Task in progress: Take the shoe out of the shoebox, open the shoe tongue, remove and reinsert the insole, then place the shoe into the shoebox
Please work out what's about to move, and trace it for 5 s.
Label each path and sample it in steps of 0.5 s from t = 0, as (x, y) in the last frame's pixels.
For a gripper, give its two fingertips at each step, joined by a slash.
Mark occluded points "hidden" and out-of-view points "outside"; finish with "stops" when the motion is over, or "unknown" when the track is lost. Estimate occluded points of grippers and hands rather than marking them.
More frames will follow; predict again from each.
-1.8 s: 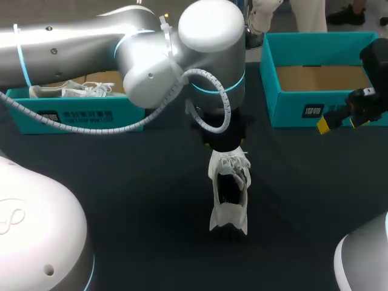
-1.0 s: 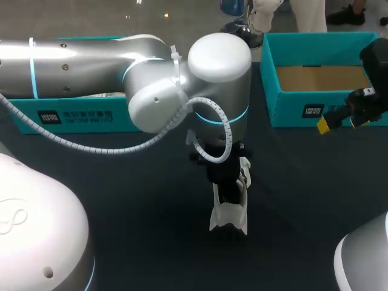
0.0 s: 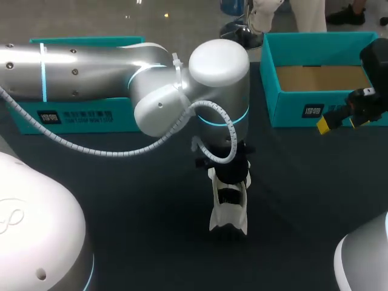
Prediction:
white sneaker with black logo: (229, 183) (229, 183) (229, 183) (229, 183) (229, 183) (229, 183) (230, 183) (232, 184) (234, 175) (224, 157) (219, 149)
robot's left gripper: (227, 177)/(226, 177) (216, 185)/(213, 187) (220, 176)/(200, 194) (215, 179)/(200, 203) (225, 204)/(220, 233) (231, 205)/(229, 234) (230, 207)/(228, 235) (231, 222)/(230, 229) (225, 221)/(225, 224) (212, 202)/(212, 205) (209, 196)/(209, 199)

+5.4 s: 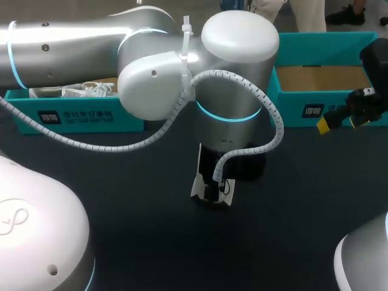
white sneaker with black logo: (219, 149) (176, 115) (134, 81) (92, 51) (55, 42) (44, 39) (42, 38) (45, 36) (48, 34) (50, 39) (51, 46)
robot's left gripper: (209, 196)/(209, 199) (183, 150)/(183, 153) (131, 103)/(130, 105) (77, 74)/(76, 76) (40, 56)/(40, 58) (32, 54)/(32, 55) (32, 53)/(32, 54) (32, 53)/(32, 54) (27, 52)/(25, 54) (17, 51)/(15, 52) (1, 51)/outside

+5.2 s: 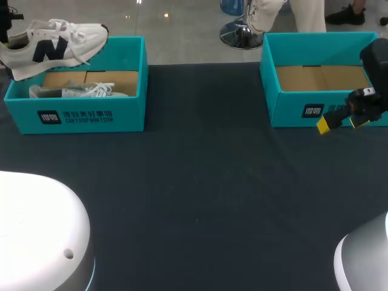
white sneaker with black logo: (52, 49) (52, 50) (55, 51) (63, 52) (71, 52) (79, 58) (85, 70) (86, 73) stops
robot's left gripper: outside outside (1, 44)/outside (10, 42)/(6, 42) (22, 40)/(19, 39) (33, 48)/(29, 47) (41, 64)/(38, 63) (43, 67)/(40, 67) (48, 61)/(32, 59) (40, 41)/(9, 40) (31, 41)/outside

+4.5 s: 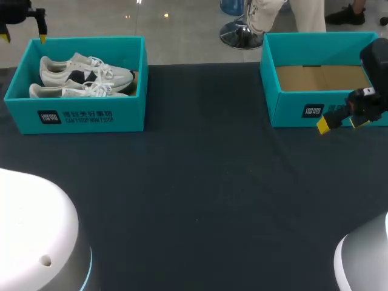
robot's left gripper: (40, 41)/(9, 40) (31, 41)/outside (31, 41)/outside (30, 47)/outside (30, 69)/outside (35, 79)/(5, 82) (36, 80)/(6, 81) (38, 81)/(7, 84) (45, 88)/(16, 91) (51, 96)/(22, 99) (49, 96)/(27, 98)

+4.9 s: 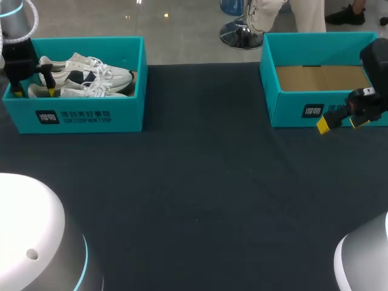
white sneaker with black logo: (78, 98) (84, 98) (82, 96) (74, 79) (65, 49) (65, 41) (65, 41) (91, 52) (132, 87) (168, 122) (181, 142)
robot's left gripper: (51, 96)/(25, 98) (40, 97)/(35, 97) (36, 94)/(32, 94) (23, 74)/(20, 75) (9, 39)/(6, 40) (7, 30)/(4, 30) (8, 30)/(4, 30) (32, 38)/(29, 39) (86, 68)/(82, 68) (112, 106)/(109, 106) (123, 118)/(119, 118)

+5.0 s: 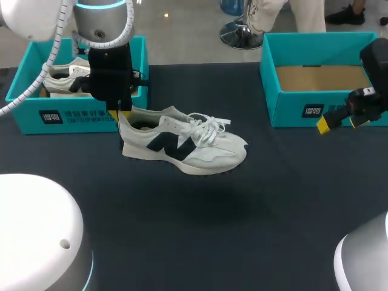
white sneaker with black logo: (181, 142) (181, 140) (186, 149) (192, 159) (194, 174) (193, 188) stops
robot's left gripper: (123, 118)/(119, 118) (122, 120)/(119, 119) (127, 128)/(123, 128) (135, 135)/(131, 135) (141, 150)/(137, 150) (142, 165)/(139, 164) (142, 169)/(138, 169) (152, 166)/(133, 164) (140, 153)/(106, 163) (122, 159)/(92, 176) (116, 152)/(88, 174)

